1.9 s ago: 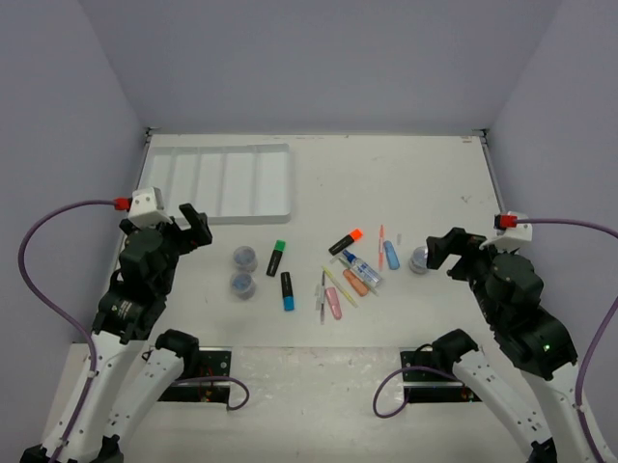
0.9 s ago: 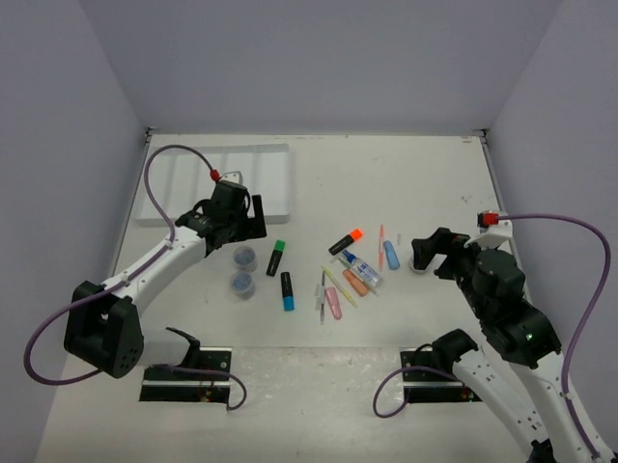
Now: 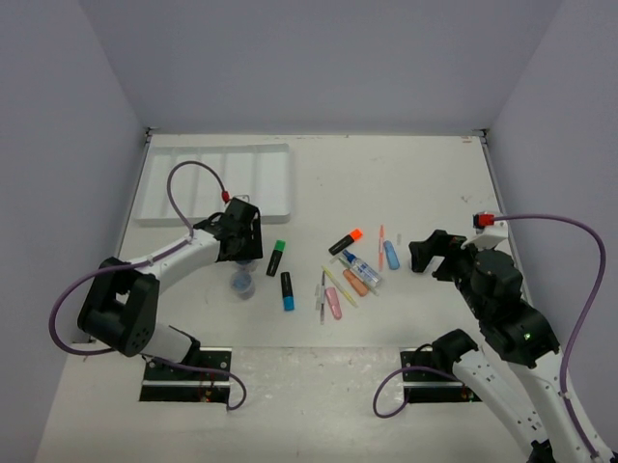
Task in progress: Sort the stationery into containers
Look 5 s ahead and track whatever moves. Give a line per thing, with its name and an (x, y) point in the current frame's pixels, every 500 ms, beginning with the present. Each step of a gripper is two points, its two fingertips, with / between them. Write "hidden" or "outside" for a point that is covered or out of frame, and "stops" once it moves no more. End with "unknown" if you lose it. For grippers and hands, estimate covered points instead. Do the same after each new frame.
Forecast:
clear tub of paper clips: (245, 258) (250, 220) hidden hidden (159, 167) stops
clear tub of paper clips: (242, 285) (242, 285) (242, 285) (242, 285) (242, 285) (242, 285) (242, 285) (242, 285) (242, 285) (243, 285) (200, 199)
robot's left gripper: (233, 256)/(256, 254) (237, 222)/(257, 220) (166, 133)/(184, 124) (141, 150)/(158, 143) (142, 163)/(162, 155) (144, 150)/(172, 136) (238, 241)/(273, 238) (236, 280)/(271, 281) (227, 271)/(261, 267) (230, 282)/(251, 279) (168, 190)/(184, 175)
robot's right gripper: (412, 242)/(447, 246) (410, 243)/(445, 246) (396, 252)/(428, 248) (387, 258)/(417, 250) (385, 258)/(415, 249) (382, 258)/(412, 249) (387, 257)/(418, 247) (386, 256)/(417, 247) (384, 256)/(415, 246) (382, 256)/(412, 246) (381, 257)/(409, 246)

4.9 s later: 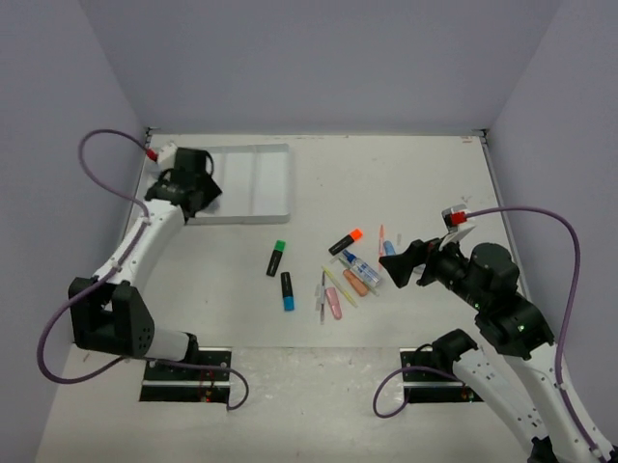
clear tub of paper clips: (208, 203) (168, 183) (147, 173) (147, 175) (151, 180) (152, 182) hidden (152, 182) stops
clear tub of paper clips: (420, 260) (420, 260) (420, 260) (420, 260) (420, 260) (420, 260) (420, 260) (420, 260) (416, 242) (377, 222) (362, 237)
robot's left gripper: (192, 205)/(209, 193) (135, 167)/(148, 153) (133, 177)/(146, 164) (135, 181)/(148, 169) (136, 187)/(155, 169) (162, 170)/(188, 150) (222, 191)/(256, 183) (208, 208)/(244, 205) (222, 214)/(256, 213) (302, 231)/(329, 250) (326, 238)/(348, 270)
robot's right gripper: (381, 257)/(410, 246) (377, 260)/(405, 248) (374, 260)/(402, 249) (374, 260)/(402, 249) (374, 260)/(402, 249) (375, 252)/(405, 248) (413, 245)/(445, 258) (414, 252)/(435, 261) (416, 247)/(436, 254) (366, 217)/(388, 215) (354, 240)/(375, 232)

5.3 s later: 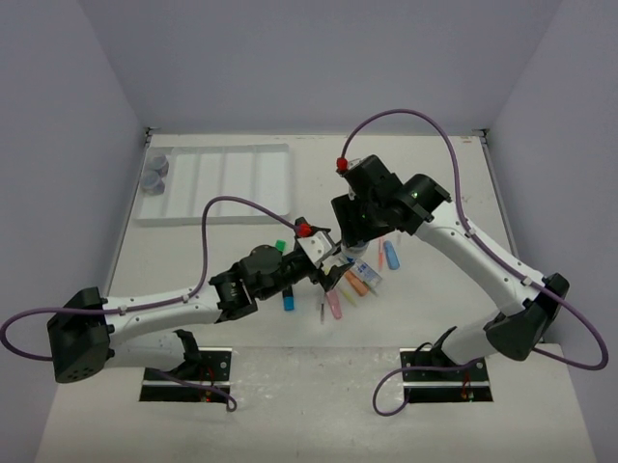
clear tub of paper clips: (354, 245) (347, 239) (340, 234) (336, 226) (332, 219) (336, 221) (345, 226) (357, 244) (360, 271) (353, 289) (350, 292)
robot's left gripper: (332, 231)/(353, 261) (330, 228)/(350, 252) (339, 240)/(341, 242) (337, 237)/(348, 253) (327, 228)/(346, 251) (322, 224)/(346, 253) (313, 226)/(338, 257) (317, 230)/(338, 266) (348, 256)/(350, 305) (354, 275)/(347, 323) (354, 278)/(351, 308)
robot's right gripper: (346, 240)/(368, 232) (339, 237)/(360, 229) (335, 236)/(357, 227) (329, 228)/(350, 219) (330, 234)/(350, 225) (331, 235)/(351, 226) (340, 234)/(361, 225) (367, 264)/(385, 250) (367, 295)/(374, 272) (363, 303)/(365, 278) (352, 303)/(354, 280)

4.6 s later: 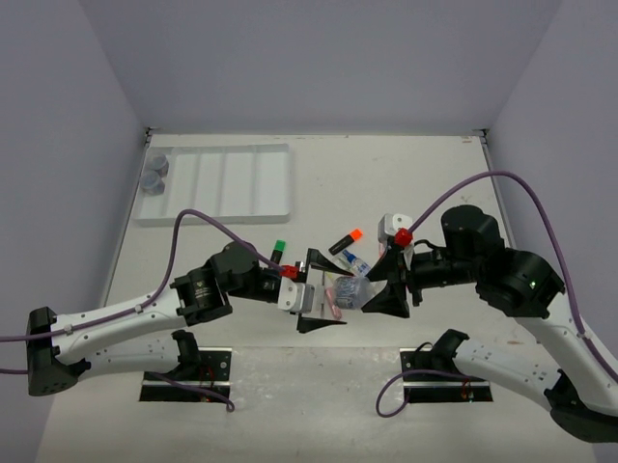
clear tub of paper clips: (353, 292) (349, 292) (345, 291) (341, 285) (328, 273) (314, 263) (319, 263) (323, 263) (331, 252) (345, 245) (350, 246)
robot's left gripper: (353, 277)/(347, 321) (355, 278)/(352, 307) (355, 265)/(352, 313) (353, 274)/(352, 303) (343, 255)/(349, 283) (320, 245)/(328, 278) (324, 247)/(332, 280) (328, 244)/(337, 277) (340, 225)/(354, 278) (332, 222)/(347, 268) (337, 221)/(352, 263)
robot's right gripper: (362, 304)/(364, 279) (353, 303)/(354, 280) (355, 302)/(356, 278) (353, 298)/(355, 274) (346, 265)/(361, 238) (336, 255)/(333, 254) (348, 259)/(331, 257) (334, 269)/(323, 269) (330, 258)/(326, 257) (355, 242)/(362, 237) (353, 246)/(365, 242)

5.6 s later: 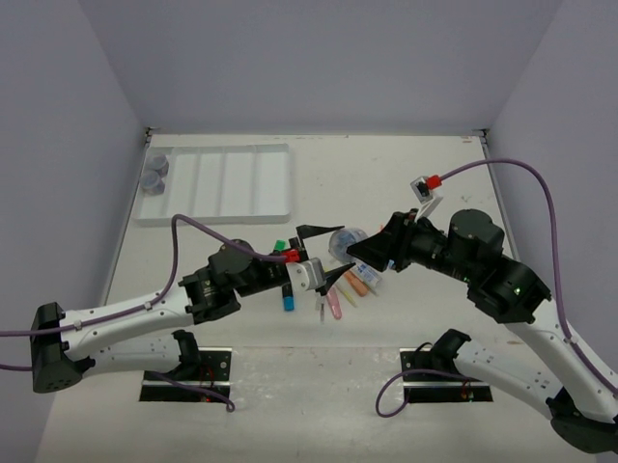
clear tub of paper clips: (349, 245) (349, 234) hidden (153, 183) (150, 197) (148, 204) hidden hidden hidden (148, 205) (148, 205)
robot's left gripper: (346, 229)/(356, 261) (346, 219)/(357, 246) (203, 159)/(224, 154) (129, 184)/(144, 169) (135, 200)/(149, 187) (137, 209)/(152, 196) (133, 196)/(157, 173) (148, 184)/(175, 163) (196, 217)/(229, 213) (204, 225)/(236, 224) (205, 225)/(237, 225)
robot's right gripper: (350, 247)/(363, 242) (346, 240)/(369, 233) (388, 226)/(418, 226) (361, 242)/(389, 235) (365, 242)/(392, 233) (363, 241)/(391, 232) (353, 239)/(381, 231) (357, 244)/(377, 241) (376, 241)/(383, 241) (381, 240)/(386, 240) (381, 245)/(385, 245)

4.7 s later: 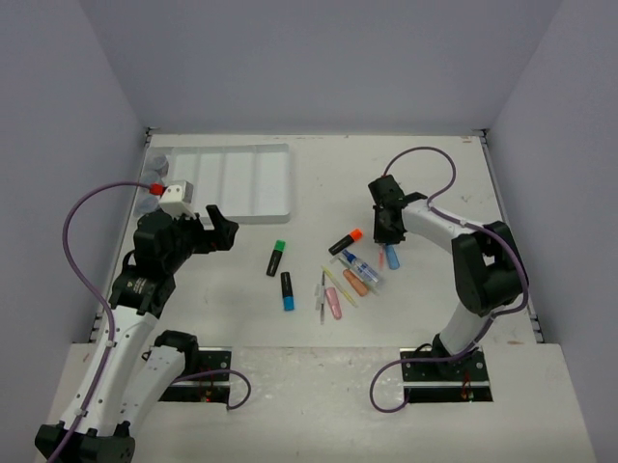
thin orange pen: (380, 248) (380, 248) (379, 247) (376, 245) (376, 240) (378, 233) (379, 227) (437, 212) (449, 228) stops
robot's left gripper: (204, 225)/(236, 224) (205, 225)/(237, 225) (206, 225)/(238, 225) (205, 225)/(237, 225) (206, 225)/(238, 226) (209, 225)/(241, 227) (224, 222)/(253, 223) (338, 204)/(368, 211) (399, 214)/(415, 223) (395, 227)/(403, 231) (396, 234)/(403, 238)
robot's right gripper: (382, 243)/(387, 243) (381, 245)/(385, 246) (377, 244)/(381, 244) (376, 235)/(379, 235) (375, 248)/(380, 248) (378, 252)/(379, 252) (381, 231)/(383, 231) (431, 221)/(433, 222) (445, 234)/(447, 234) (442, 238)/(444, 238) (440, 238)/(441, 238)

